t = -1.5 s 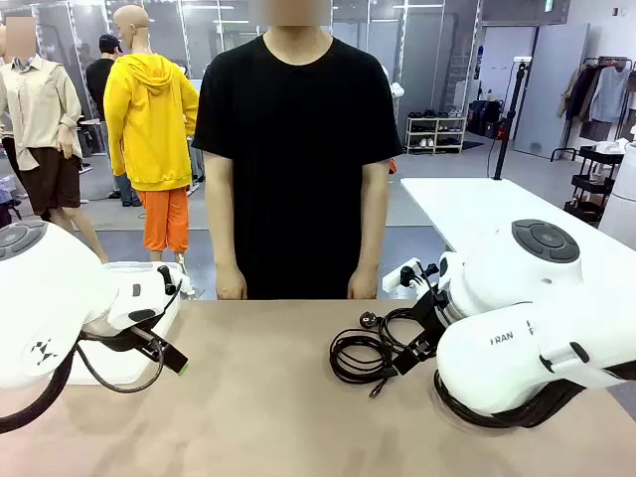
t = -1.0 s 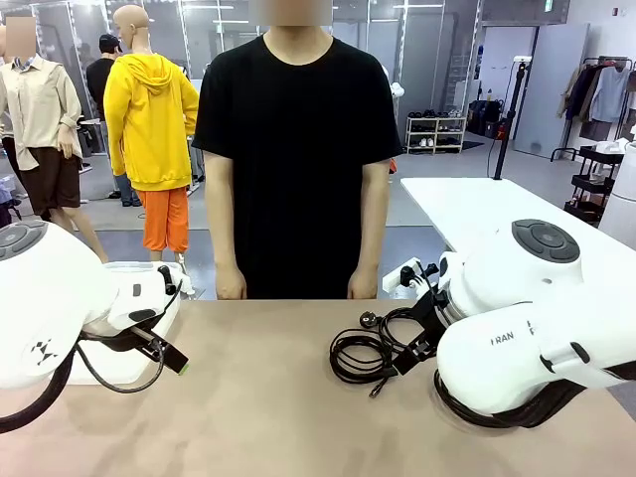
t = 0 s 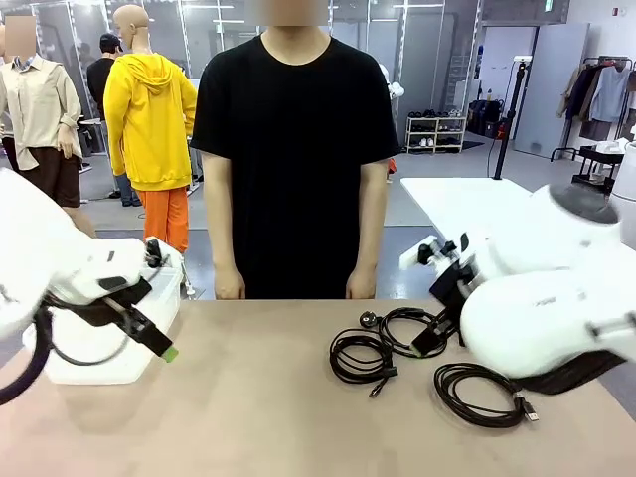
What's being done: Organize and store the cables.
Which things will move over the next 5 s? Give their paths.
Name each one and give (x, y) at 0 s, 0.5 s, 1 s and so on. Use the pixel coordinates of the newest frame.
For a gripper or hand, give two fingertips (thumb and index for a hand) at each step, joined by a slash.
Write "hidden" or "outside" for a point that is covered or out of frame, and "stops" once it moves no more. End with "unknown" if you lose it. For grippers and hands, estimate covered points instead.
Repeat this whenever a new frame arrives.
coiled black power cord: (407, 332) (407, 332) (407, 332) (407, 332) (405, 326) (395, 296) (390, 267) (393, 239) (396, 211) (424, 209) (435, 207)
hand on the left: (243, 300)/(237, 307) (245, 299)/(239, 306) (247, 299)/(241, 306) (252, 298)/(246, 304) (269, 294)/(263, 302) (290, 291)/(286, 299) (321, 275)/(319, 284) (367, 240)/(368, 250) (414, 205)/(417, 216) (459, 205)/(460, 216) (480, 245)/(487, 245)
hand on the right: (348, 299)/(355, 307) (349, 298)/(356, 306) (351, 297)/(357, 304) (360, 296)/(367, 304) (392, 292)/(403, 301) (386, 270)/(394, 276) (384, 247)/(392, 251) (391, 220)/(399, 227) (398, 194)/(407, 204) (425, 193)/(432, 202) outside
robot's left gripper: (168, 358)/(141, 333) (80, 330)/(69, 302) (8, 287)/outside outside stops
robot's right gripper: (450, 321)/(419, 347) (518, 268)/(496, 295) (613, 246)/(591, 269) outside/(615, 262) outside/(614, 262) outside/(614, 262) outside/(614, 262) outside/(614, 262) outside/(614, 262) (611, 255)/(596, 288) (562, 276)/(560, 310)

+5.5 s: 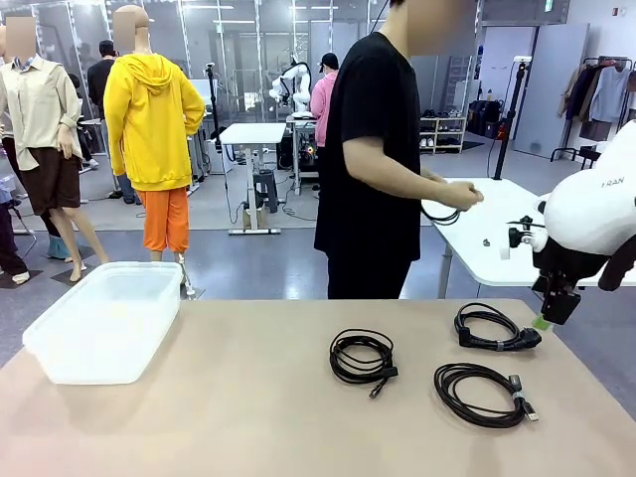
coiled thick black power cord: (495, 328) (495, 328) (495, 328) (495, 328) (495, 328) (495, 328) (495, 328) (496, 327) (496, 316) (494, 290) (452, 281)
coiled black power cord: (444, 203) (446, 184) (412, 200) (383, 214) (382, 214) (397, 214) (403, 209) (411, 208) stops
small gray cable tie: (481, 198) (458, 171) (420, 183) (386, 198) (379, 198) (388, 198) (405, 193) (412, 186) stops
hand on the left: (478, 193)/(482, 199) (454, 166)/(458, 174) (419, 180)/(418, 187) (385, 195)/(379, 204) (377, 196)/(369, 206) (388, 196)/(383, 206) (405, 190)/(403, 199) (412, 180)/(409, 189) (411, 180)/(409, 188) (411, 183)/(413, 187) (409, 180)/(413, 182)
hand on the right: (452, 184)/(462, 192) (445, 160)/(454, 167) (416, 174)/(424, 180) (385, 191)/(395, 197) (383, 192)/(392, 196) (398, 190)/(408, 193) (406, 185)/(415, 188) (414, 182)/(423, 186) stops
robot's right gripper: (537, 292)/(537, 325) (538, 292)/(538, 325) (524, 300)/(527, 333) (509, 316)/(516, 346) (501, 326)/(509, 354) (496, 330)/(505, 356) (495, 345)/(498, 354) (496, 347)/(499, 353) (498, 331)/(500, 336) (496, 300)/(498, 305) (452, 297)/(454, 303)

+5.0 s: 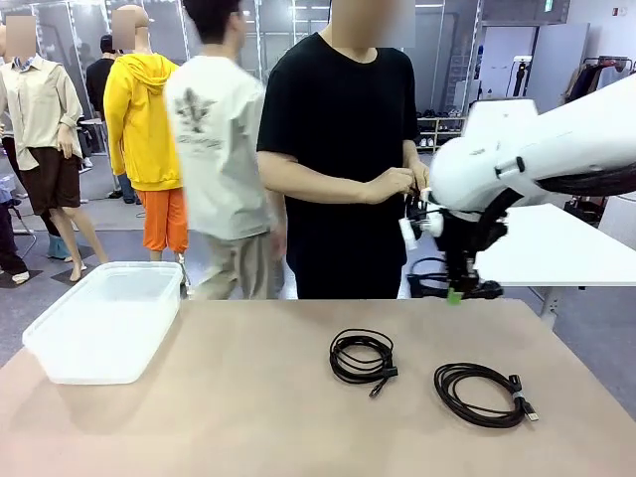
coiled thick black power cord: (452, 281) (368, 304) (323, 336) (308, 362) (306, 377) (303, 392) (302, 397) stops
coiled black power cord: (414, 207) hidden hidden hidden hidden (411, 184) (404, 185) (399, 188) (403, 194) (405, 199) (407, 204)
small gray cable tie: (413, 186) hidden hidden hidden hidden (414, 165) (415, 166) (419, 172) (413, 183) (416, 188) (418, 194)
hand on the left: (409, 180)/(413, 182) outside outside (414, 169)/(412, 177) (414, 165)/(412, 173) (414, 161)/(412, 170) (416, 163)/(416, 175) (418, 163)/(420, 173) (411, 175)/(411, 183) (414, 180)/(414, 189) (416, 185)/(417, 194)
hand on the right: (418, 182)/(423, 189) outside (416, 165)/(423, 170) (414, 165)/(422, 169) (413, 163)/(420, 168) (413, 161)/(419, 168) (410, 159)/(418, 165) (414, 162)/(420, 171) (415, 174)/(417, 182) (418, 180)/(419, 189) (420, 186)/(421, 196)
robot's right gripper: (452, 297)/(454, 303) (366, 318)/(368, 324) (317, 353)/(318, 360) (304, 395)/(304, 402) (300, 410)/(299, 432) (299, 397)/(297, 423) (328, 367)/(321, 404) (404, 341)/(397, 373) (482, 326)/(478, 355) (550, 329)/(560, 363) (586, 339)/(600, 376)

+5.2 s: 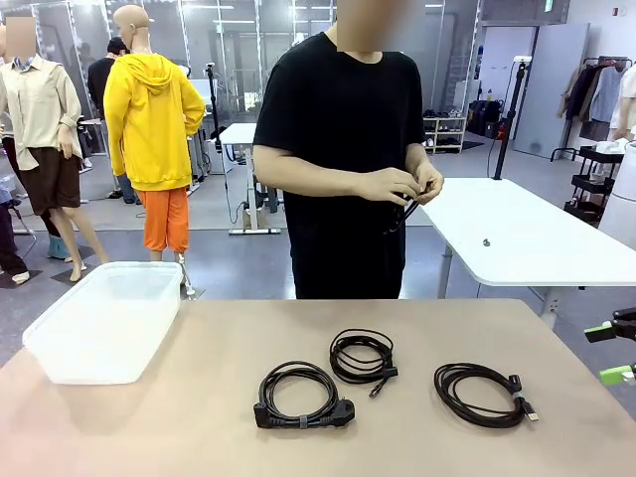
coiled black power cord: (407, 206) (407, 206) (407, 207) (407, 208) (406, 209) (405, 210) (406, 211) (405, 212) (413, 212) (417, 234) (430, 271)
small gray cable tie: (419, 196) (421, 197) (422, 197) (421, 198) (419, 199) (418, 200) (409, 205) (403, 209) (411, 212) (417, 240) (436, 283)
hand on the left: (417, 187)/(418, 197) (419, 186)/(421, 196) (420, 186)/(423, 195) (419, 189)/(421, 198) (417, 194)/(416, 202) (416, 199)/(411, 207) (407, 203)/(406, 213) (398, 202)/(403, 215) (406, 208)/(406, 220) (403, 226)/(402, 244) (363, 248)/(361, 268)
hand on the right: (421, 189)/(421, 199) (423, 189)/(423, 199) (424, 190)/(424, 200) (422, 191)/(423, 201) (419, 192)/(421, 202) (416, 193)/(419, 203) (410, 200)/(413, 208) (408, 204)/(407, 213) (423, 208)/(414, 219) (439, 230)/(427, 239) (457, 262)/(445, 270)
robot's left gripper: outside outside (97, 319)/(89, 278) (191, 369)/(194, 316) (213, 382)/(216, 328) (217, 393)/(221, 338) (270, 425)/(271, 372) (299, 432)/(295, 383) (312, 436)/(308, 390) (308, 434)/(305, 407) (306, 428)/(305, 415)

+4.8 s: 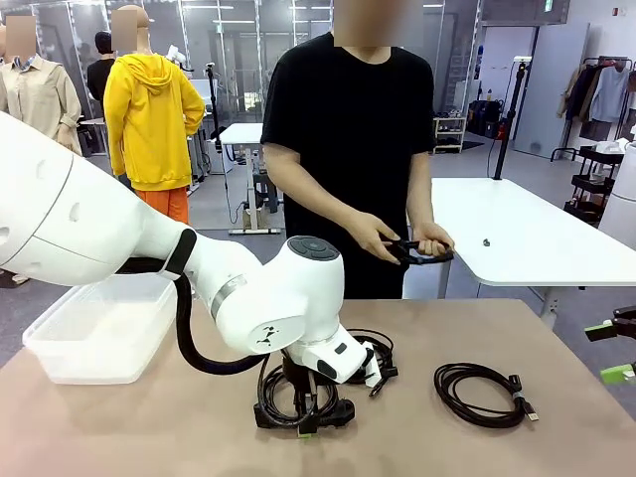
coiled thick black power cord: (302, 397) (303, 390) (304, 355) (295, 341) (285, 327) (254, 285) (150, 236) (107, 241) (107, 247) (98, 271) (108, 299)
coiled black power cord: (418, 251) (448, 301) (460, 329) stops
coiled thin black cable: (363, 360) (363, 360) (363, 360) (363, 360) (363, 360) (363, 360) (363, 360) (363, 360) (363, 361) (357, 332) (349, 271)
small gray cable tie: (419, 260) (460, 318) (472, 350) stops
hand on the left: (399, 238)/(399, 262) (309, 263)/(304, 276) outside outside outside (279, 285)/(272, 295) (326, 283)/(318, 290) (399, 333)/(380, 339) (406, 360)/(392, 383) (392, 326)/(377, 331) (365, 250)/(364, 262)
hand on the right: (449, 245)/(436, 253) (470, 287)/(458, 295) (480, 310)/(472, 319) (438, 285)/(432, 294) (395, 259)/(393, 268) (401, 261)/(405, 270) (425, 274)/(426, 284) (432, 261)/(429, 270) outside outside (405, 273)/(401, 282)
robot's left gripper: (305, 429)/(303, 414) (307, 427)/(306, 416) (308, 382)/(307, 374) (285, 350)/(286, 341) (284, 352)/(284, 343) (246, 309)/(248, 300) (140, 263)/(145, 255) (102, 270)/(108, 261) (101, 275)/(107, 267) (89, 293)/(94, 286) (101, 320)/(105, 314)

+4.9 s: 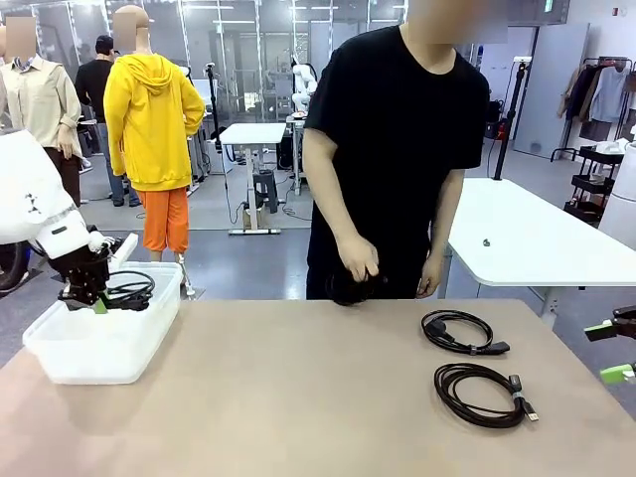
coiled thick black power cord: (107, 292) (111, 324) (111, 331) stops
coiled thin black cable: (355, 286) (327, 212) (305, 203) (286, 211) (299, 208) (327, 207) (351, 204) (397, 204) (442, 196) (435, 201) (438, 200)
hand on the left: (377, 263)/(374, 274) (320, 197)/(325, 212) (297, 193)/(300, 207) (281, 204)/(282, 216) (299, 203)/(299, 213) (322, 203)/(325, 215) (350, 198)/(349, 208) (405, 202)/(401, 209) (464, 238)/(460, 246) (481, 238)/(488, 244) (487, 240)/(485, 246)
hand on the right: (420, 290)/(417, 297) (345, 206)/(338, 223) (316, 197)/(309, 212) (299, 208)/(292, 218) (307, 206)/(310, 216) (329, 211)/(340, 216) (352, 207)/(359, 212) (402, 201)/(403, 212) (444, 189)/(457, 196) outside outside
robot's left gripper: (99, 314)/(103, 308) (97, 341)/(114, 318) (93, 331)/(112, 304) (90, 328)/(109, 300) (91, 328)/(110, 300) (91, 328)/(110, 300) (74, 306)/(93, 278) (13, 325)/(37, 289) (1, 356)/(25, 312) stops

